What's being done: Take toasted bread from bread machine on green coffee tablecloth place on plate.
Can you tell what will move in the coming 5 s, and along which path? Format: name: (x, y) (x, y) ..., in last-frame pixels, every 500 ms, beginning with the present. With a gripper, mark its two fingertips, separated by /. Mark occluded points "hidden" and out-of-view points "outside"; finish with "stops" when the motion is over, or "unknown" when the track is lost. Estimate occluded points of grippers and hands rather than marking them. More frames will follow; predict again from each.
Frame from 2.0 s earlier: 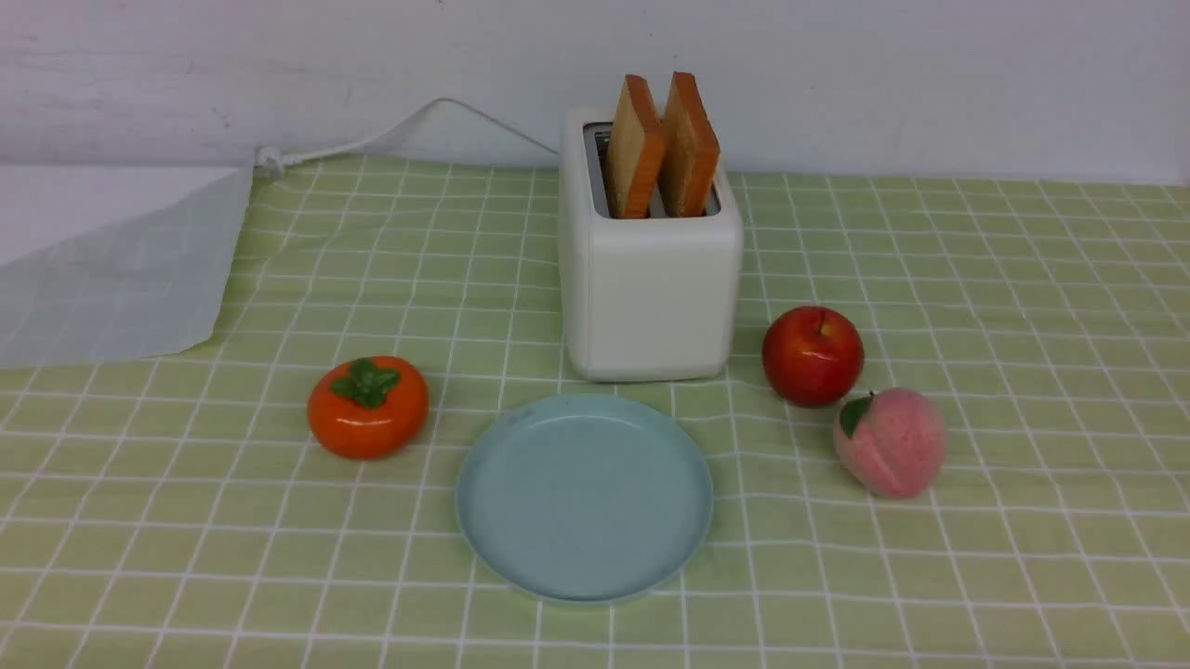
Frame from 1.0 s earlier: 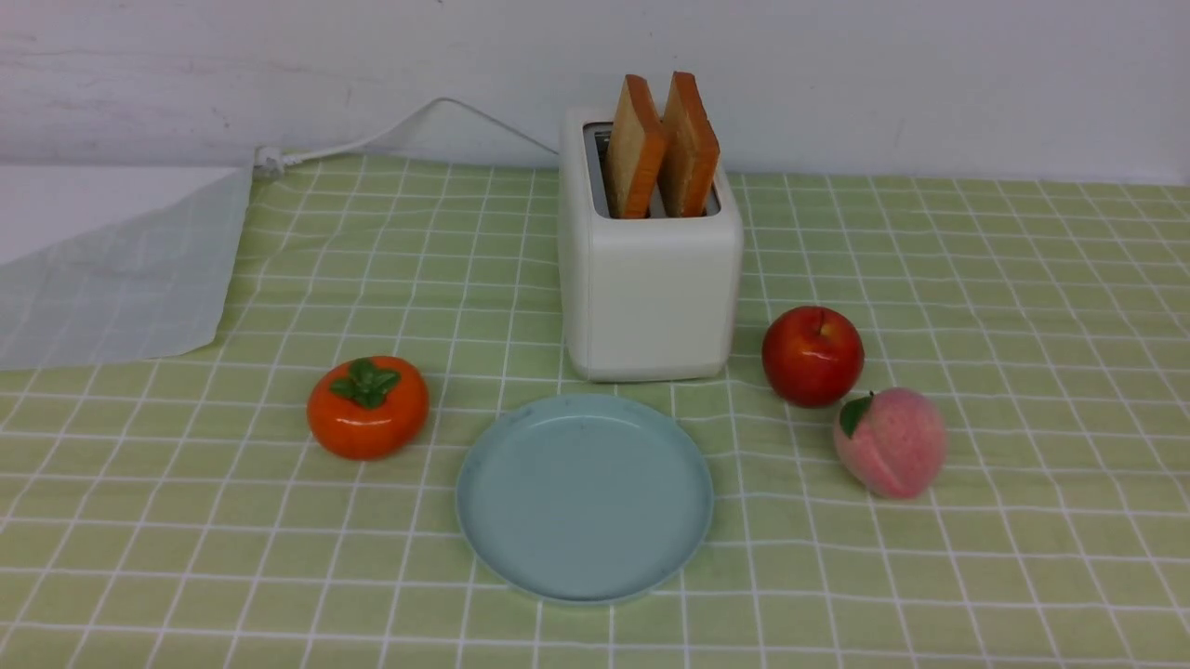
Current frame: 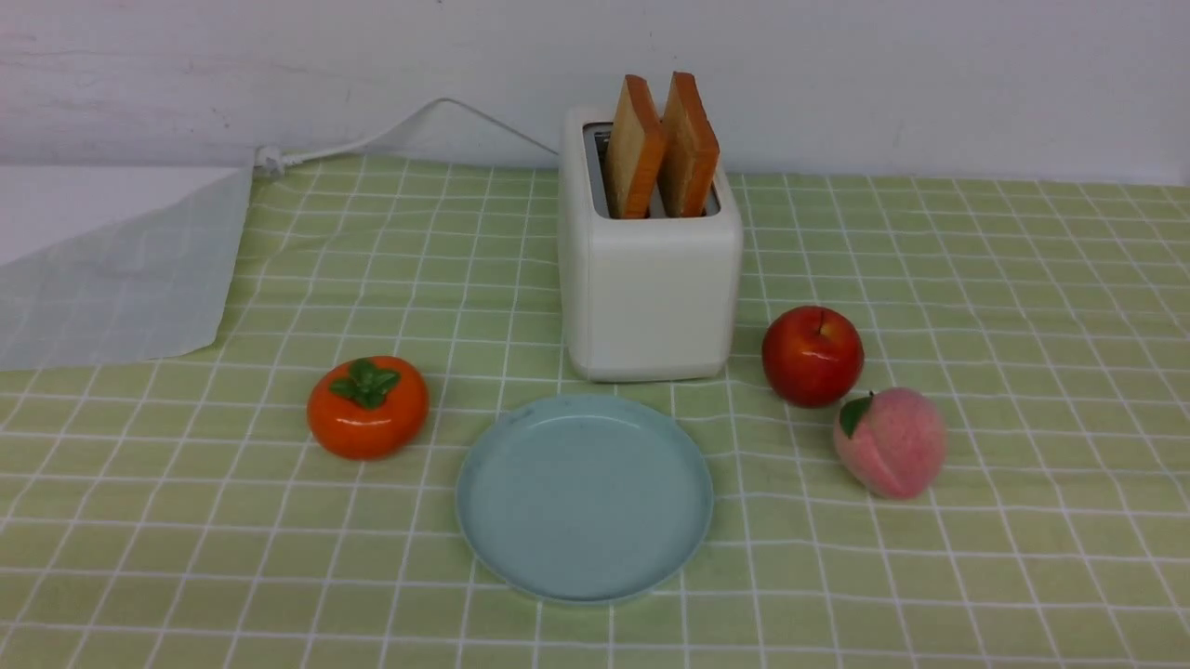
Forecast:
toasted bread slice: (634, 152) (634, 152) (634, 152) (635, 152) (637, 152) (637, 152) (630, 150) (619, 142) (616, 110) (629, 75) (639, 359)
robot's left gripper: outside (180, 314)/(180, 314) (533, 146)/(533, 146) (602, 130)/(621, 131) (621, 139)/(685, 151) (642, 136)/(702, 146) (616, 137)/(662, 143) (617, 148)/(655, 153) (623, 138)/(640, 140) outside (624, 306)/(644, 309)
robot's right gripper: outside outside (1185, 315)/(1188, 315) outside outside outside outside outside outside stops

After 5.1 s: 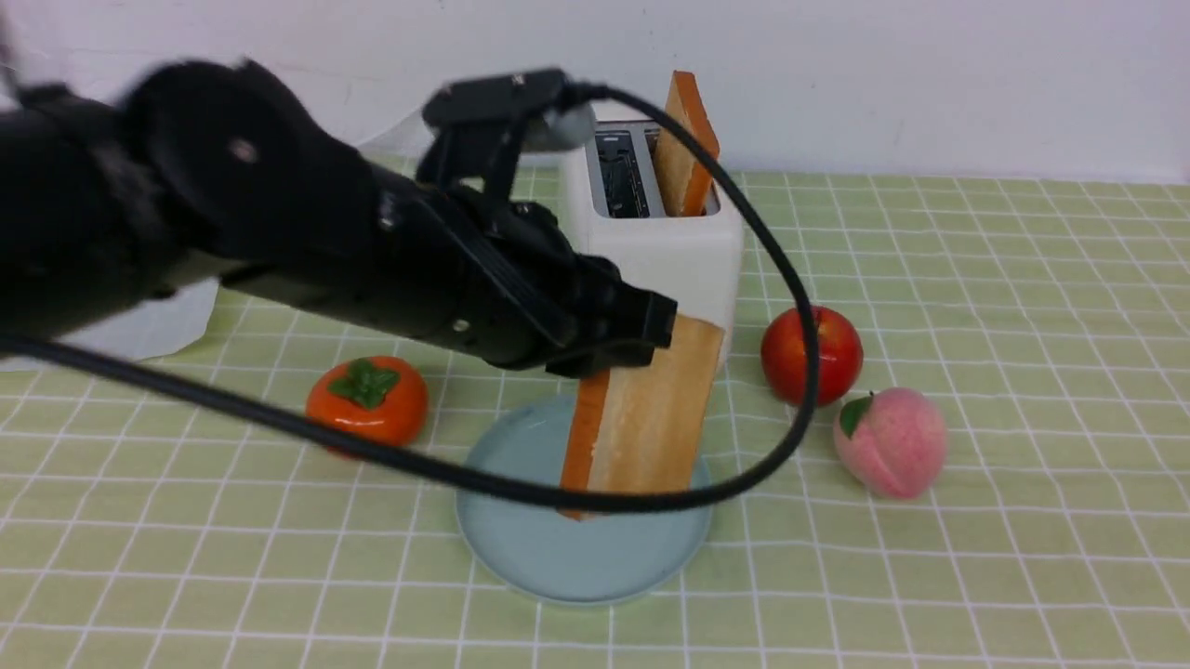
toasted bread slice: (642, 416) (643, 442) (627, 457) (620, 450) (617, 442) (615, 489) (587, 475) stops
robot's left gripper: (625, 338)/(644, 341) (631, 380)/(648, 380) (607, 405)/(665, 407) (600, 413)/(625, 420) (602, 399)/(620, 402) (598, 439)/(619, 441) (529, 412)/(614, 442) (511, 364)/(585, 398) (490, 287)/(490, 287) (214, 462)/(214, 462) (183, 578)/(183, 578)
robot's right gripper: outside outside outside outside outside outside outside outside outside (980, 418)/(987, 415) (876, 318)/(882, 317)

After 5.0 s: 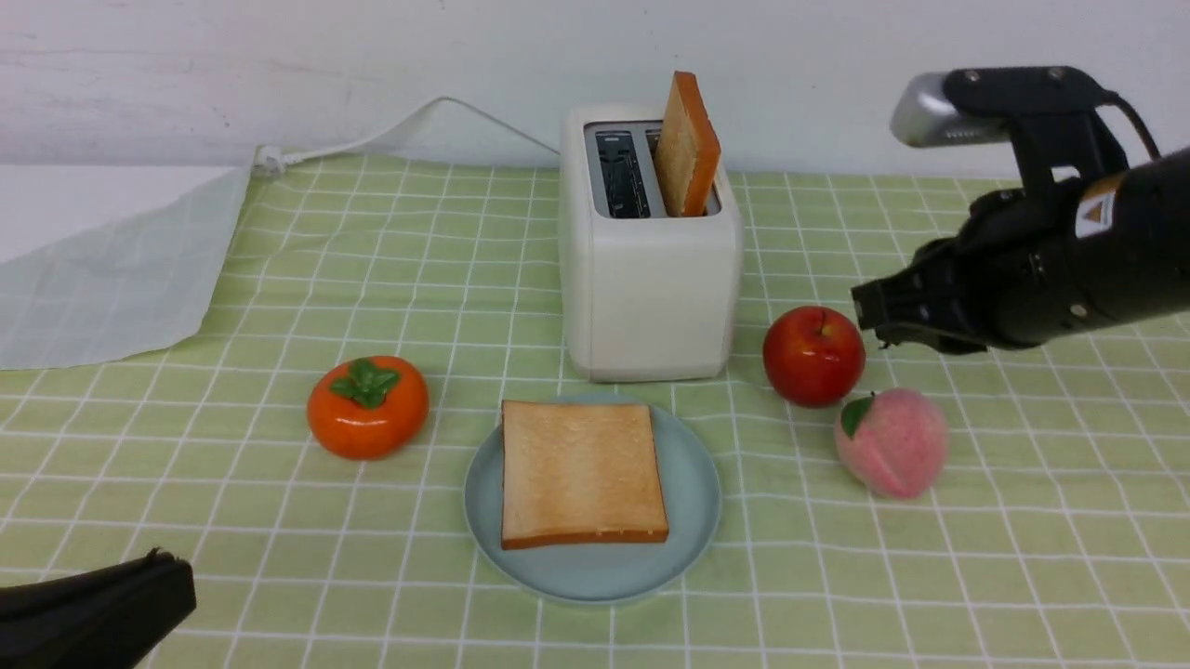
toasted bread slice: (688, 151) (688, 151) (688, 151) (688, 151) (687, 150) (690, 186) (701, 278) (711, 370) (660, 426) (581, 438) (600, 465)
robot's left gripper: (183, 578)/(183, 578) (181, 567)/(181, 567) (182, 570)/(182, 570) (175, 578)/(175, 578) (174, 577)/(174, 577) (174, 577)/(174, 577) (175, 578)/(175, 578) (185, 585)/(185, 585) (189, 603)/(189, 603) stops
robot's right gripper: (876, 318)/(882, 317) (794, 260)/(812, 258) (688, 160)/(752, 160) (661, 145)/(722, 146) (680, 139)/(711, 139) (687, 136)/(703, 136) (732, 16)/(751, 15) (828, 232)/(847, 228) (651, 375)/(665, 376) (593, 384)/(605, 389) (610, 412)/(662, 423)

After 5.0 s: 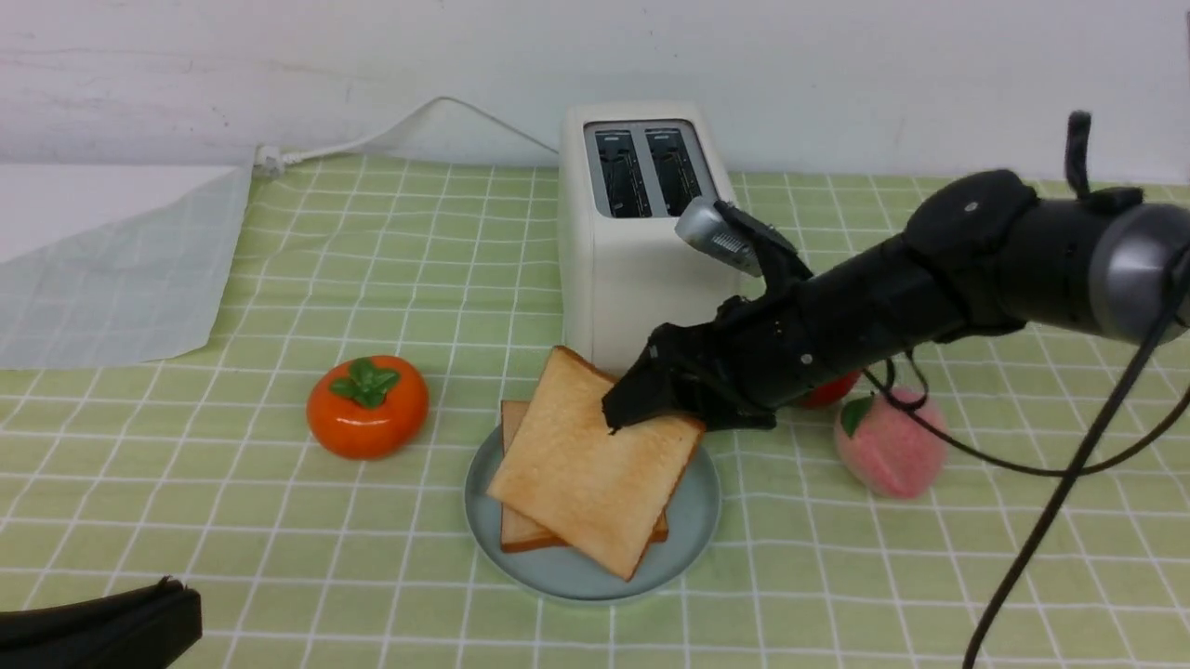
toasted bread slice: (597, 463) (625, 483) stops
robot's left gripper: (188, 605)/(190, 606) (188, 605)/(188, 605) outside outside outside outside outside outside (57, 664)/(57, 664) outside outside
robot's right gripper: (606, 412)/(657, 423) (922, 343)/(948, 337) outside outside outside outside outside stops

